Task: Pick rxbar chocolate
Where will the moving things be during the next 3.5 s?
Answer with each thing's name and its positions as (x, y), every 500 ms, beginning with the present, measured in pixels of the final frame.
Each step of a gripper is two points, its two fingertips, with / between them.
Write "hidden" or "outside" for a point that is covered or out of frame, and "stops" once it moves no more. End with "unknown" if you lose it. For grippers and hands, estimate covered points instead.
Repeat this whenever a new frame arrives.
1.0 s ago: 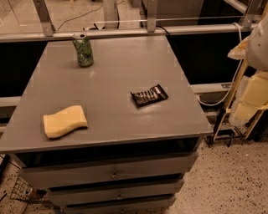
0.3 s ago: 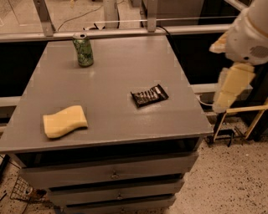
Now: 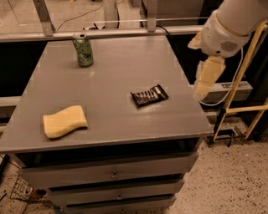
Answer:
robot gripper: (198, 98)/(189, 46) (181, 95)/(172, 50) (169, 99)/(158, 58) (164, 106)/(152, 68) (161, 110)/(146, 73) (158, 109)/(146, 80) (155, 109)/(146, 88) (153, 108)/(147, 93)

